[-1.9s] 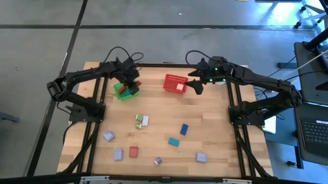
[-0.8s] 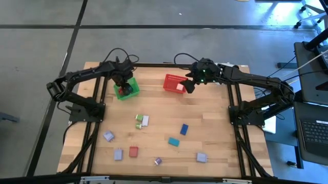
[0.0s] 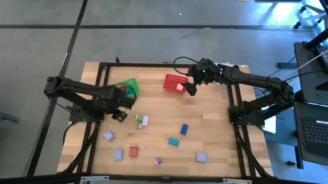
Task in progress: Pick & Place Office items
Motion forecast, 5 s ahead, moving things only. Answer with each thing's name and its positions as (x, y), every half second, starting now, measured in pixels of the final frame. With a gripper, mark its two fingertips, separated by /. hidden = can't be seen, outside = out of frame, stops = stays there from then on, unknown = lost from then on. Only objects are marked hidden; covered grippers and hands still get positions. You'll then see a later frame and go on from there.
lavender square charger: (109, 136) (109, 136) hidden hidden hidden (138, 101) (138, 100) (138, 100) hidden hidden (138, 100)
green and white cube charger: (139, 118) (139, 118) (139, 118) (139, 118) (139, 118) (139, 118) (139, 118) hidden hidden hidden (155, 74)
robot's left gripper: (107, 115)/(112, 118) (103, 129)/(112, 131) (102, 134)/(113, 133) (106, 140)/(117, 139) (120, 127)/(129, 127) (130, 120)/(135, 126) (137, 111)/(138, 119) (140, 113)/(138, 121) (140, 115)/(139, 119) (152, 89)/(154, 94) (155, 71)/(158, 76)
robot's right gripper: (181, 85)/(186, 76) (182, 85)/(186, 75) (182, 89)/(184, 79) (182, 89)/(184, 79) (182, 89)/(184, 79) (182, 89)/(184, 79) (181, 89)/(184, 79) (181, 89)/(184, 79) (181, 89)/(184, 79) (177, 84)/(181, 76) (169, 81)/(170, 68)

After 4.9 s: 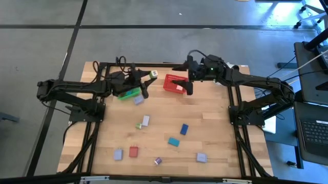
green and white cube charger: (153, 74) (160, 75) (164, 77) (164, 76) (168, 74) (174, 72) hidden (171, 81) stops
robot's left gripper: (154, 72)/(157, 77) (163, 73)/(164, 79) (166, 75)/(167, 80) (165, 73)/(167, 81) (162, 72)/(167, 80) (152, 84)/(158, 88) (150, 87)/(156, 92) (141, 95)/(146, 102) (135, 98)/(138, 106) (135, 96)/(139, 103) (137, 98)/(141, 105)
robot's right gripper: (171, 81)/(172, 69) (163, 83)/(163, 69) (162, 83)/(161, 72) (162, 81)/(162, 74) (166, 76)/(166, 71) (171, 76)/(174, 73) (171, 83)/(174, 80) (170, 84)/(175, 80) (170, 80)/(176, 74) stops

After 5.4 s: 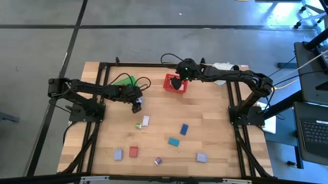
lavender square charger: (139, 100) (142, 94) (146, 88) (149, 82) (152, 74) (159, 74) (164, 75) (166, 76) (171, 72) (175, 76) (174, 81)
robot's left gripper: (137, 96)/(141, 103) (138, 98)/(141, 105) (140, 100)/(143, 104) (148, 79)/(152, 85) (151, 68)/(156, 75) (160, 71)/(165, 77) (167, 71)/(172, 78) (166, 71)/(171, 78) (156, 68)/(165, 76) (148, 69)/(157, 75) (143, 67)/(153, 73)
robot's right gripper: (170, 79)/(176, 73) (171, 79)/(176, 72) (171, 79)/(176, 72) (172, 80)/(177, 74) (166, 76)/(168, 72) (163, 75)/(167, 69) (163, 75)/(167, 70) (164, 75)/(166, 73) (169, 73)/(170, 71) (174, 76)/(177, 74) (173, 83)/(175, 80)

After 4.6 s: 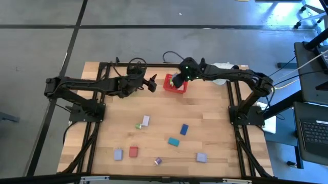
lavender square charger: (175, 78) (173, 81) (173, 82) (173, 84) stops
green and white round charger: (139, 126) (139, 126) (139, 126) (139, 126) (139, 126) (139, 126) hidden hidden hidden hidden (169, 88)
robot's left gripper: (147, 68)/(156, 74) (143, 67)/(152, 72) (143, 67)/(152, 73) (144, 72)/(153, 78) (138, 102)/(142, 111) (133, 113)/(134, 124) (140, 120)/(140, 131) (140, 124)/(139, 131) (143, 125)/(143, 129) (153, 105)/(153, 109) (171, 85)/(173, 89)
robot's right gripper: (174, 78)/(176, 76) (174, 84)/(175, 81) (173, 85)/(175, 82) (173, 87)/(176, 81) (176, 78)/(180, 71) (191, 71)/(196, 64) (195, 74)/(200, 68) (199, 71)/(205, 65) stops

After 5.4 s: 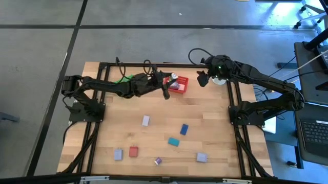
green and white round charger: (174, 77) (171, 71) (167, 71) (166, 69) (165, 69) (166, 70) (168, 70) (169, 70) (170, 70) (176, 68) hidden
robot's left gripper: (175, 74)/(177, 78) (172, 69)/(174, 73) (167, 68)/(170, 72) (167, 69)/(170, 72) (164, 68)/(167, 71) (168, 68)/(171, 72) (169, 69)/(172, 73) (169, 69)/(172, 72) (168, 68)/(172, 73) (166, 66)/(173, 74) (164, 65)/(171, 72)
robot's right gripper: (197, 72)/(203, 66) (182, 69)/(187, 63) (172, 73)/(176, 69) (167, 74)/(170, 69) (172, 71)/(176, 65) (170, 71)/(175, 65) (165, 74)/(170, 68) (166, 72)/(169, 69) (167, 72)/(169, 69) (175, 69)/(177, 66) (179, 78)/(181, 75)

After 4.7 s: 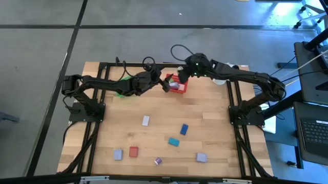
green and white round charger: (180, 70) hidden hidden hidden hidden (176, 82) stops
lavender flat charger: (118, 154) (118, 154) (118, 154) (118, 154) (118, 154) (118, 154) (117, 154) hidden hidden (150, 100) (154, 91)
robot's left gripper: (166, 67)/(173, 74) (158, 61)/(165, 68) (150, 62)/(157, 69) (141, 95)/(147, 101) (122, 131)/(130, 134) (114, 151)/(123, 152) (113, 153)/(123, 155) (115, 153)/(122, 155) (131, 134)/(136, 136) (146, 104)/(151, 106) (157, 85)/(159, 93)
robot's right gripper: (179, 71)/(181, 69) (179, 81)/(182, 79) (179, 84)/(182, 81) (176, 83)/(183, 78) (179, 82)/(186, 76) (179, 83)/(186, 76) (180, 85)/(186, 77) (180, 85)/(186, 77) (180, 85)/(186, 77) (176, 85)/(182, 78) (169, 94)/(172, 88)

